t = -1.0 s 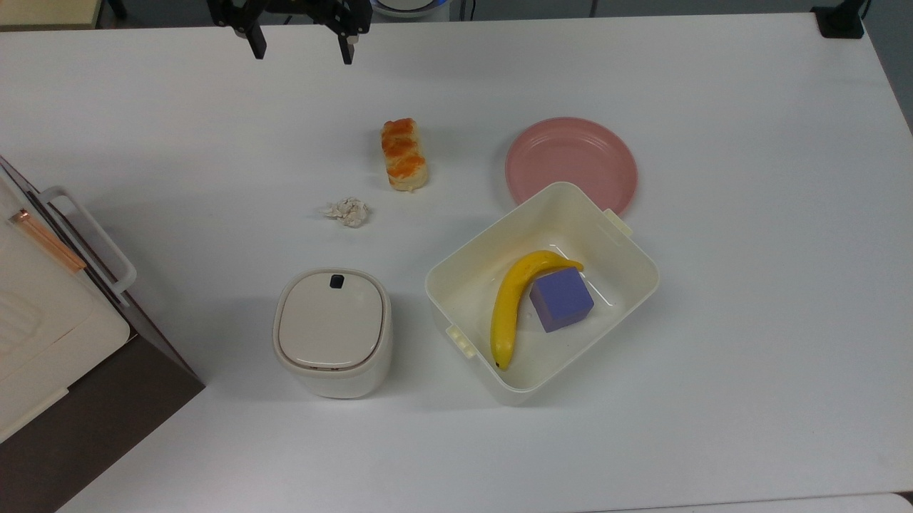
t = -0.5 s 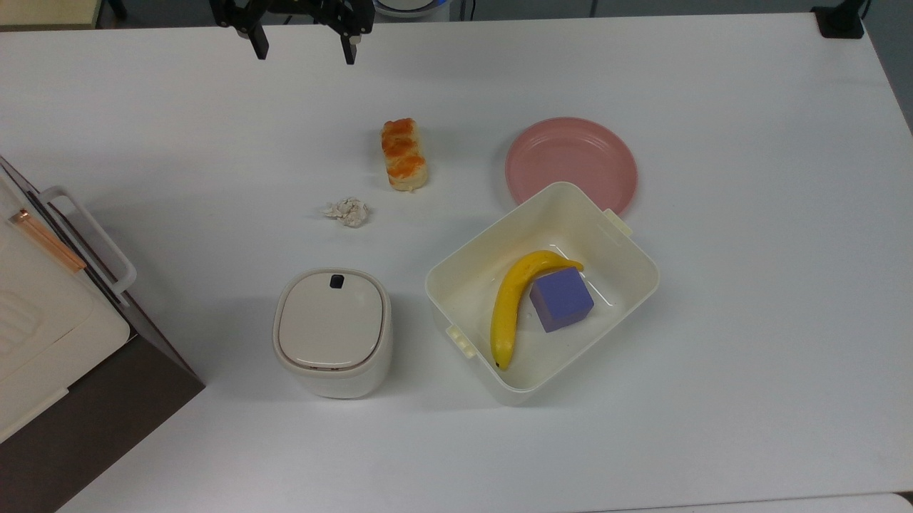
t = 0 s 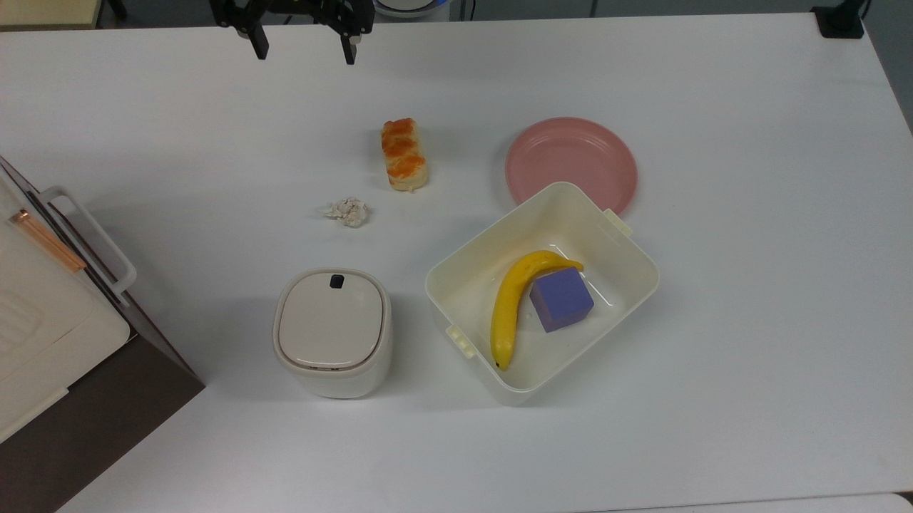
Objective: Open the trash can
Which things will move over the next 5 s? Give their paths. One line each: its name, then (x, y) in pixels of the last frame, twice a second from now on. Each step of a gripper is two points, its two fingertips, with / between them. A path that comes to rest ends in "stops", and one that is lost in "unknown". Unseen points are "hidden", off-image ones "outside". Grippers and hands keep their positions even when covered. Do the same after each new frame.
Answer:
gripper: (268, 56)/(348, 60) (268, 56)/(348, 61) (268, 56)/(348, 61) (268, 56)/(348, 61) (268, 57)/(348, 62) (283, 64)/(361, 69) (314, 142)/(338, 144) (320, 176)/(321, 176) (291, 243)/(292, 244) (312, 263)/(312, 263) (326, 280)/(327, 280)

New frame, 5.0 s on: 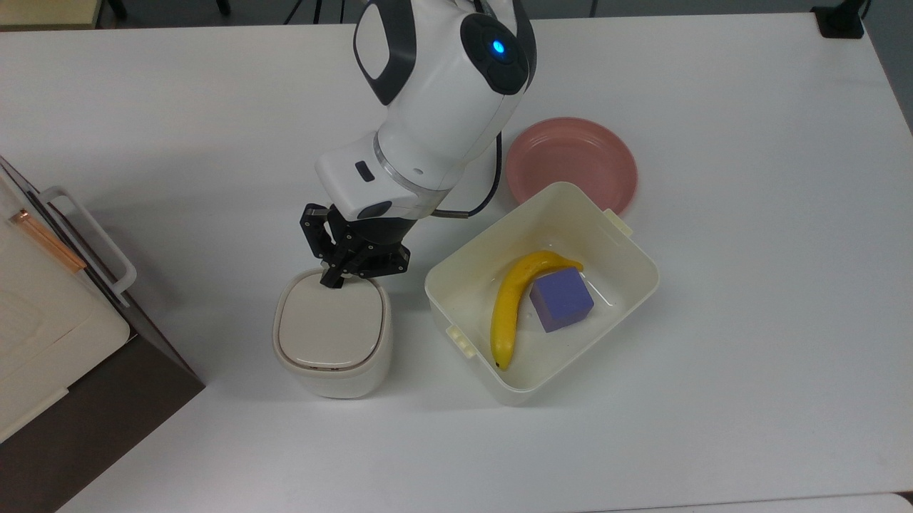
gripper: (326, 280)/(327, 280) (325, 282)/(326, 282) (324, 285)/(325, 285) (327, 286)/(327, 286) (320, 279)/(321, 280) (314, 255)/(315, 255) (321, 192)/(322, 192) (283, 79)/(284, 79) (291, 56)/(311, 57) (270, 46)/(338, 49) (263, 50)/(345, 53)

